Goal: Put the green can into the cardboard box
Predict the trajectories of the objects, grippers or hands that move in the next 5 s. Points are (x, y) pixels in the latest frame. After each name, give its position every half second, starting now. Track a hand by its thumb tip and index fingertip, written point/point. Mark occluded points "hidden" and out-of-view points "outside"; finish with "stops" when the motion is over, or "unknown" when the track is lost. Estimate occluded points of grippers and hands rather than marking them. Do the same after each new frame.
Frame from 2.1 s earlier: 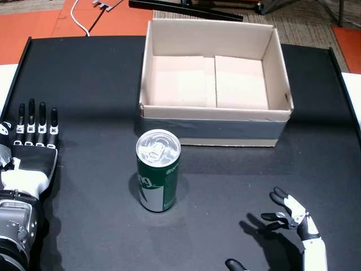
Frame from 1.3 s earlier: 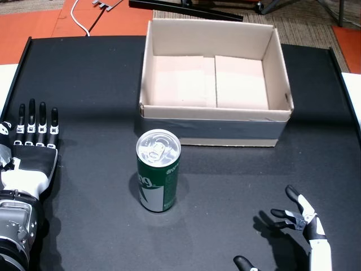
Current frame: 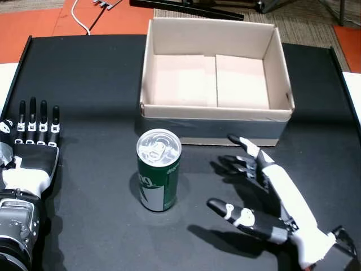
green soda can: (159, 171) (159, 171) (159, 171) (158, 171) (157, 172) (153, 172) (155, 165) (154, 164) (148, 79) (157, 29) hidden
right robot hand: (208, 202)/(228, 137) (182, 193)/(197, 130) (169, 189)/(184, 130) (151, 190)/(163, 129) (130, 192)/(140, 128) (116, 192)/(125, 137) (119, 176)/(126, 166) (117, 162)/(130, 155) (102, 96)/(116, 63) (123, 67)/(131, 25) outside

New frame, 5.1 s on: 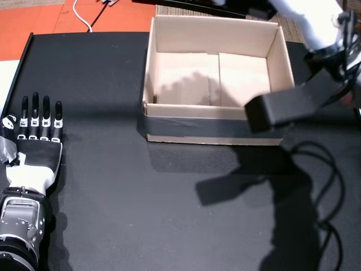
green soda can: hidden hidden hidden (237, 29) (236, 34) (233, 47) (231, 69) (238, 89) (259, 97) stops
right robot hand: outside outside outside (200, 32)/(220, 25) (206, 56)/(220, 45) (203, 67)/(219, 57) (192, 73)/(213, 47) (182, 67)/(206, 23) (182, 57)/(206, 10) (175, 15)/(208, 0) (199, 0)/(232, 0)

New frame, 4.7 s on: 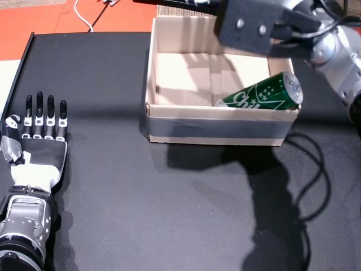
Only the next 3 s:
left robot hand: (19, 117)/(29, 96) (18, 117)/(29, 95) (18, 119)/(29, 97) (15, 122)/(25, 100) (14, 123)/(25, 102) (12, 123)/(23, 102) (10, 123)/(21, 102)
right robot hand: (172, 0)/(209, 0) (217, 0)/(248, 0) (214, 39)/(257, 16) (259, 200)/(288, 97) (287, 214)/(307, 167) (295, 216)/(296, 180) (301, 218)/(288, 190)

